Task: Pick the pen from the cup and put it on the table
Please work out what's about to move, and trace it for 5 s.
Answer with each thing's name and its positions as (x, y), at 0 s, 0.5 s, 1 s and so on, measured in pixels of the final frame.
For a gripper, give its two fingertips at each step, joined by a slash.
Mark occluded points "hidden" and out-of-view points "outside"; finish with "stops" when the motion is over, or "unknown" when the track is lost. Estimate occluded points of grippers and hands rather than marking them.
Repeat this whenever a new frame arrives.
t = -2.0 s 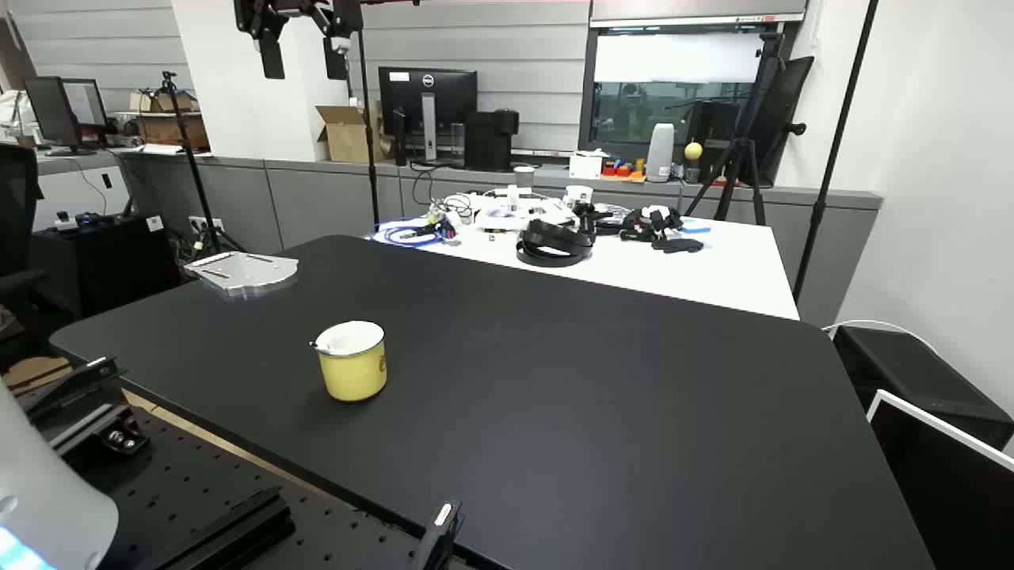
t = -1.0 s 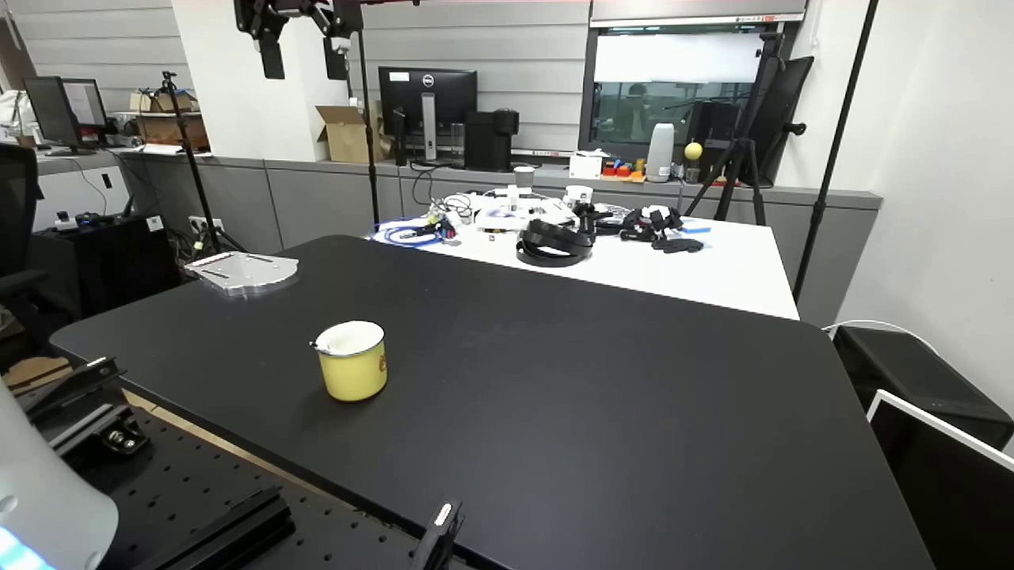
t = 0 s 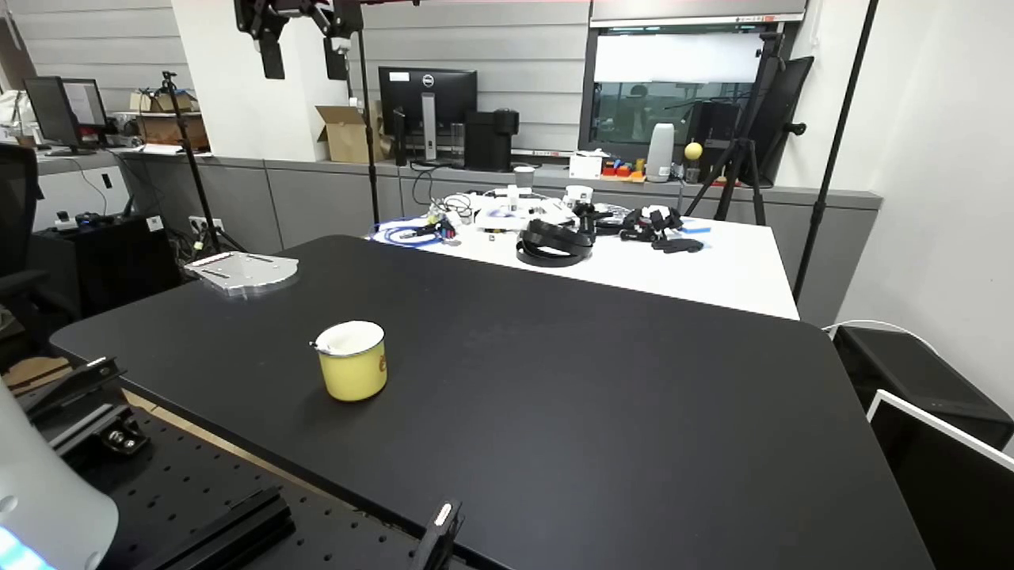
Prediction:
gripper: (338, 78)/(280, 78) (348, 91)/(290, 90) (359, 132)/(303, 128) (374, 205)/(323, 196) (376, 258)/(333, 244) (353, 293)/(319, 275) (345, 331)/(315, 308) (338, 344)/(317, 313) (332, 348)/(314, 315) (330, 355)/(311, 322) (330, 366)/(312, 333)

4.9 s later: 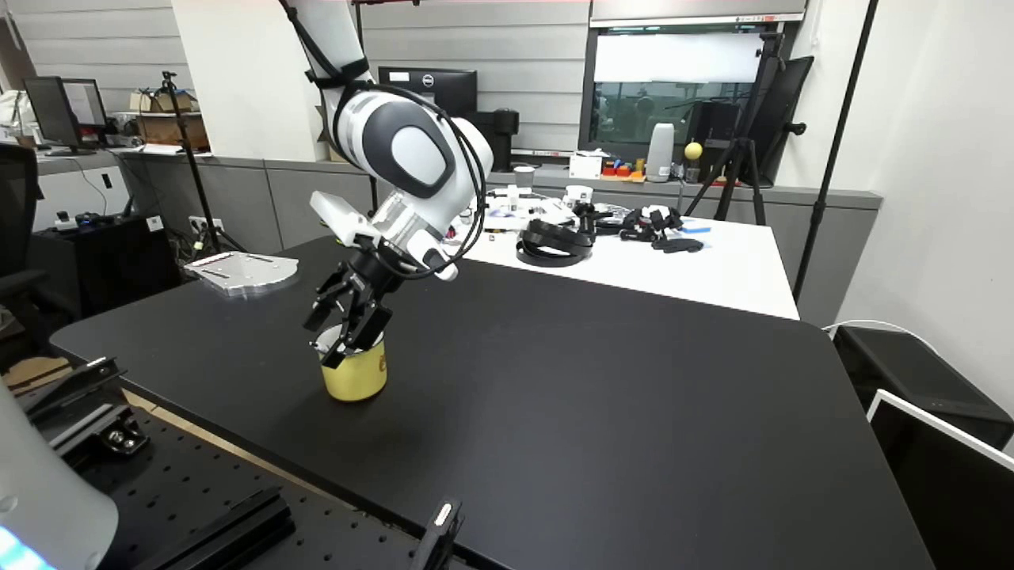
black and white pen: (337, 359) (334, 361) (334, 361) (334, 354) (331, 322) (341, 289) (381, 275) (437, 276) (498, 302) (512, 344) (512, 361)
gripper: (331, 364)/(312, 331) (322, 364)/(312, 346) (314, 355)/(312, 349) (317, 350)/(314, 345) (308, 319)/(305, 314) (311, 279)/(308, 274) (349, 266)/(345, 261) (419, 272)/(413, 269) (483, 310)/(477, 307) (498, 355)/(493, 352) (506, 368)/(485, 356)

